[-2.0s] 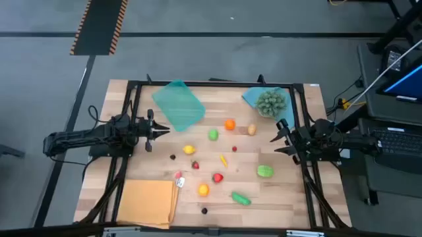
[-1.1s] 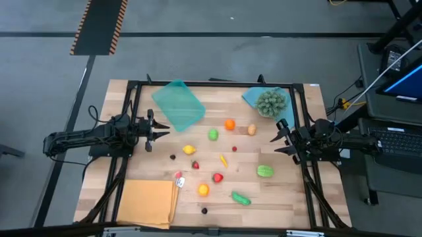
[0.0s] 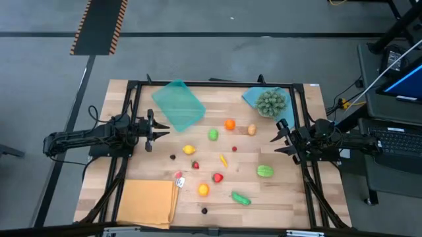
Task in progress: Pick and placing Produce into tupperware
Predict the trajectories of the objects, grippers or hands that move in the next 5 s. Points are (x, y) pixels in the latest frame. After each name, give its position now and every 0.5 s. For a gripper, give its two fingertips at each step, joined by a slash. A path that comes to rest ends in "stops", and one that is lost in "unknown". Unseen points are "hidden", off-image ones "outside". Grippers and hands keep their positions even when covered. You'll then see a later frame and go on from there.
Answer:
robot's left gripper: (170, 129)/(170, 132) (170, 129)/(170, 132) (170, 130)/(170, 131) (170, 130)/(170, 131) (170, 130)/(170, 131) (170, 129)/(170, 132) (170, 129)/(170, 131) (169, 127)/(169, 128) (167, 123)/(167, 123) (177, 118)/(177, 119) (180, 116)/(180, 117)
robot's right gripper: (275, 150)/(271, 142) (275, 150)/(271, 142) (275, 150)/(271, 142) (275, 150)/(271, 142) (275, 150)/(271, 142) (274, 151)/(270, 143) (271, 148)/(267, 140) (268, 141)/(266, 133) (270, 136)/(269, 128) (268, 129)/(269, 120) (267, 128)/(268, 119)

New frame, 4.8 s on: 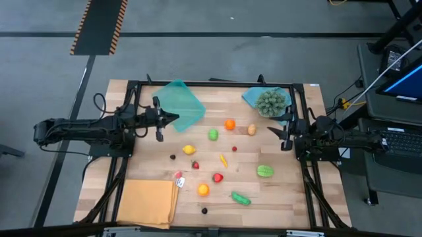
robot's left gripper: (180, 116)/(180, 116) (181, 115)/(182, 120) (181, 109)/(183, 119) (181, 111)/(183, 121) (181, 109)/(184, 123) (181, 110)/(184, 123) (181, 111)/(184, 124) stops
robot's right gripper: (268, 127)/(269, 119) (267, 128)/(268, 117) (265, 127)/(268, 112) (265, 129)/(267, 114) (266, 131)/(268, 114) (260, 137)/(260, 121) (261, 143)/(263, 129) (269, 154)/(271, 141) (270, 167)/(273, 153) (266, 174)/(268, 160) (266, 177)/(268, 163)

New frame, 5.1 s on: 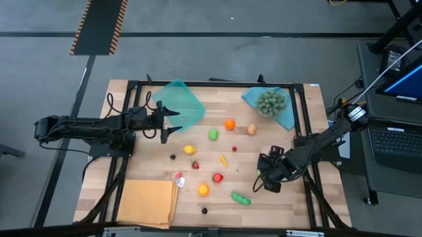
robot's right gripper: (266, 177)/(268, 163) (267, 177)/(269, 163) (267, 179)/(269, 165) (267, 179)/(268, 166) (266, 179)/(267, 166) (266, 178)/(267, 168) (265, 177)/(266, 170) (264, 178)/(265, 169) (261, 180)/(263, 168) (256, 179)/(260, 168) (257, 177)/(260, 168)

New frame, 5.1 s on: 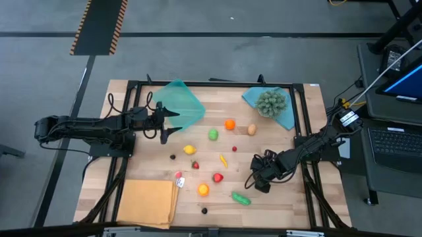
green toy starfruit: (258, 169) (255, 162) (253, 156) (251, 149) (249, 143) (248, 137) (245, 131) (242, 127) (233, 126) (221, 122) (213, 121)
robot's left gripper: (180, 115)/(182, 127) (180, 115)/(182, 127) (180, 115)/(182, 127) (180, 115)/(182, 127) (181, 115)/(182, 128) (183, 118)/(183, 131) (184, 115)/(184, 129) (183, 114)/(184, 128) (184, 115)/(184, 128) (188, 112)/(190, 125) (204, 110)/(205, 124)
robot's right gripper: (257, 176)/(259, 167) (256, 174)/(258, 166) (251, 171)/(254, 163) (249, 151)/(252, 142) (248, 143)/(250, 133) (246, 142)/(247, 131) (239, 138)/(239, 128) (237, 134)/(237, 124) (228, 133)/(227, 123) (216, 130)/(216, 120) (208, 129)/(207, 119)

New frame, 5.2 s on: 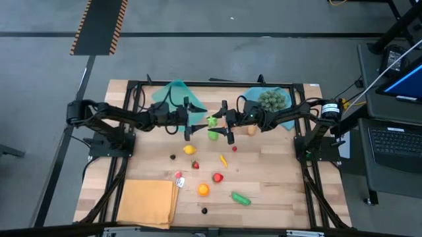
green toy starfruit: (212, 121) (212, 122) (212, 122) (212, 122) (212, 122) (212, 122) (212, 121) (212, 121) (211, 120) (208, 115) (201, 106)
robot's left gripper: (208, 112)/(208, 125) (209, 113)/(209, 127) (208, 116)/(207, 129) (209, 115)/(208, 128) (213, 115)/(213, 128) (216, 114)/(215, 128) (216, 116)/(215, 126) (216, 116)/(215, 125) (215, 115)/(215, 124) (213, 113)/(213, 122) (204, 101)/(205, 110)

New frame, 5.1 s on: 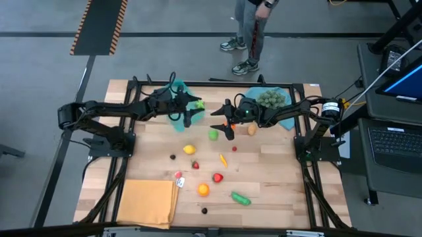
green toy starfruit: (200, 105) (190, 100) (182, 96) (178, 93) hidden hidden hidden (177, 95) stops
robot's left gripper: (202, 100)/(204, 108) (192, 96)/(195, 103) (181, 93)/(184, 100) (177, 91)/(181, 97) (175, 90)/(179, 96) (177, 89)/(181, 96) (175, 87)/(180, 94) (188, 89)/(191, 98) (185, 112)/(187, 123) (186, 124)/(186, 136) (186, 124)/(186, 136)
robot's right gripper: (211, 126)/(211, 115) (214, 128)/(215, 118) (214, 129)/(215, 119) (214, 129)/(215, 119) (214, 129)/(215, 119) (214, 129)/(215, 119) (214, 128)/(215, 117) (222, 130)/(223, 119) (229, 140)/(229, 128) (234, 146)/(235, 134) (240, 146)/(240, 134)

